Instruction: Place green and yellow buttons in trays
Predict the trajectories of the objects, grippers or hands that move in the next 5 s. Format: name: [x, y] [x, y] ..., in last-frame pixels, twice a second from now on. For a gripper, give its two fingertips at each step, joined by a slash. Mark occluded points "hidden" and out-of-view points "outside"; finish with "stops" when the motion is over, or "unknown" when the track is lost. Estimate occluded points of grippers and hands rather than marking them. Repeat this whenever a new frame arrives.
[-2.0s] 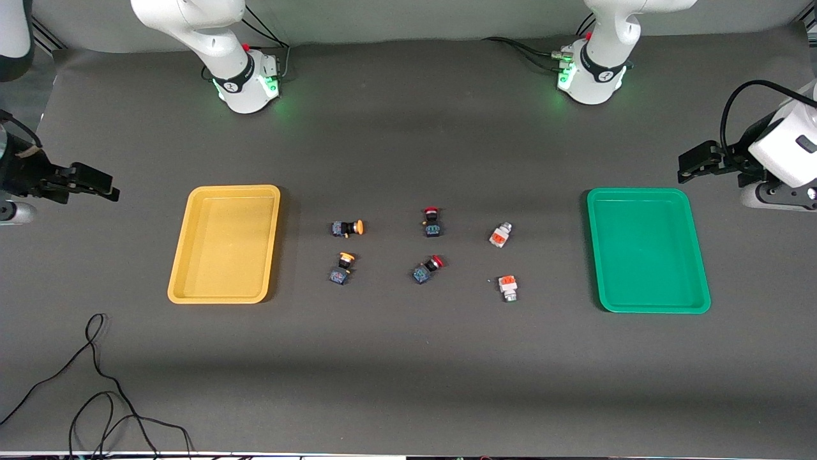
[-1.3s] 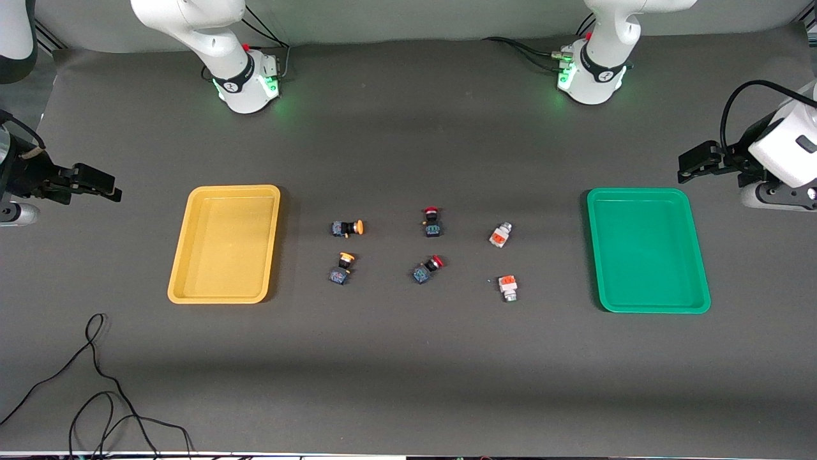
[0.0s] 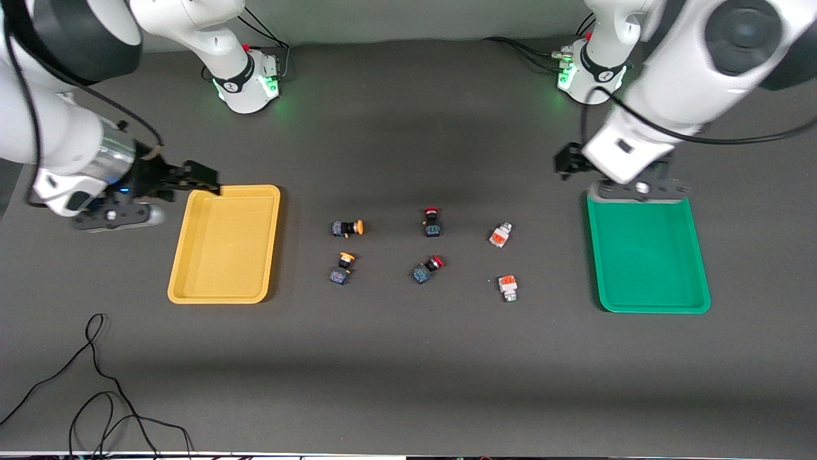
yellow-capped black button: [347, 227] [347, 227] [347, 227] [347, 227] [347, 227] [347, 228] [348, 229] [321, 229] [215, 213] [179, 214] [187, 221]
white and orange button: [500, 235] [500, 235] [500, 235] hidden hidden hidden hidden hidden [657, 247] [640, 256] [635, 260]
robot's left gripper: [565, 176]/[615, 176] [501, 188]/[546, 189] [489, 218]/[527, 220] [484, 229]/[518, 232] [480, 228]/[512, 236] [478, 232]/[509, 240] [489, 235]/[503, 239] [509, 234]/[525, 233] [619, 244]/[636, 241] [632, 262]/[647, 261] [626, 257]/[651, 255]
robot's right gripper: [177, 197]/[220, 191] [258, 212]/[299, 210] [281, 248]/[317, 250] [305, 232]/[339, 234] [311, 221]/[339, 236] [326, 214]/[349, 234] [339, 222]/[353, 235] [320, 227]/[332, 238] [219, 211]/[235, 221] [165, 212]/[180, 218] [183, 225]/[198, 230]

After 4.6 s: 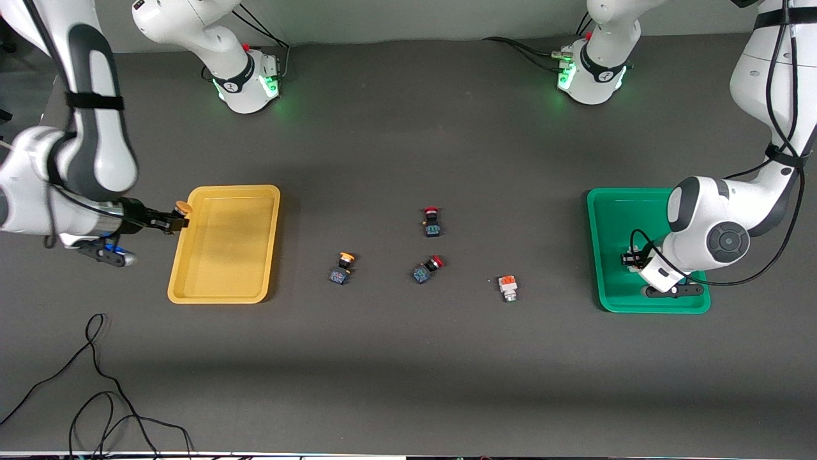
yellow-capped black button: [176, 216] [191, 223] [206, 230] [206, 230] hidden [206, 230] stops
yellow-capped black button: [342, 268] [342, 268] [342, 268] [342, 268] [342, 268] [342, 268] [342, 268] [342, 268] [324, 263] [260, 244] [196, 225]
white and orange button: [508, 287] [508, 287] [508, 287] [508, 287] [508, 287] [508, 287] [530, 278] [590, 267] [667, 269] stops
robot's left gripper: [627, 262]/[642, 261] [630, 253]/[662, 251] [604, 250]/[645, 246] [516, 271]/[554, 266] [489, 293]/[522, 285] [498, 294]/[514, 290] [509, 283]/[524, 279] [582, 271]/[598, 267] [667, 276]/[683, 273] [665, 271]/[685, 270] [700, 256]/[743, 256]
robot's right gripper: [171, 218]/[186, 223] [190, 227]/[205, 231] [190, 230]/[215, 238] [150, 245]/[181, 250] [219, 235]/[259, 242] [298, 277]/[333, 286] [319, 280]/[348, 290] [333, 272]/[361, 281] [333, 280]/[346, 284] [268, 279]/[283, 284] [168, 225]/[184, 230]

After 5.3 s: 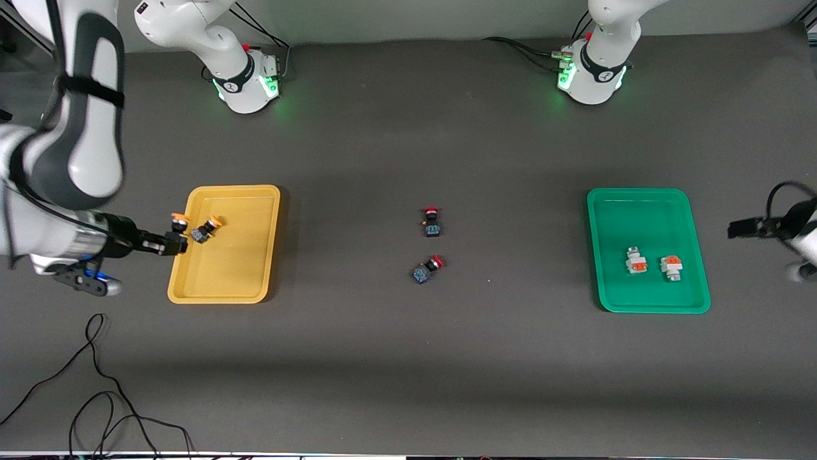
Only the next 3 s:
yellow-capped black button: [176, 230] [229, 247] [244, 250] stops
robot's left gripper: [732, 233]/[782, 233] [720, 184]/[779, 187] [683, 171]/[740, 177] [682, 171]/[738, 176] [691, 172]/[748, 176] stops
robot's right gripper: [171, 244]/[185, 248] [223, 254]/[235, 258] [236, 256]/[250, 260] [202, 254]/[231, 261] [131, 243]/[167, 245] [83, 216]/[123, 218] [117, 200]/[156, 204]

